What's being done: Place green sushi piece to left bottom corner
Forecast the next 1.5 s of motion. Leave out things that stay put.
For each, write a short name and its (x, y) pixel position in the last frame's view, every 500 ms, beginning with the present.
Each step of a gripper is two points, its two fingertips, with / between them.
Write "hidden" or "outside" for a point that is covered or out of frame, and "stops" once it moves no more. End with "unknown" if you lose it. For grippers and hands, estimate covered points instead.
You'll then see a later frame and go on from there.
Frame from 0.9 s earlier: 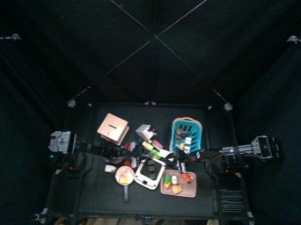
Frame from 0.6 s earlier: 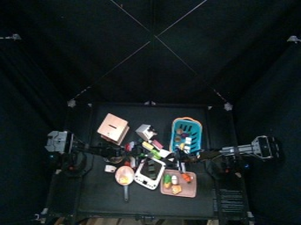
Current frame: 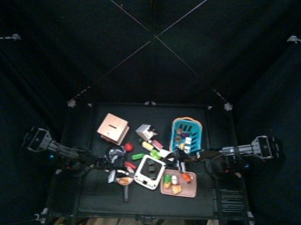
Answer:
green sushi piece: (130, 176) (109, 189) (111, 185) (107, 185)
robot's left gripper: (129, 172)/(128, 180) (109, 183)/(109, 189) (110, 179)/(111, 185) (111, 177)/(112, 186)

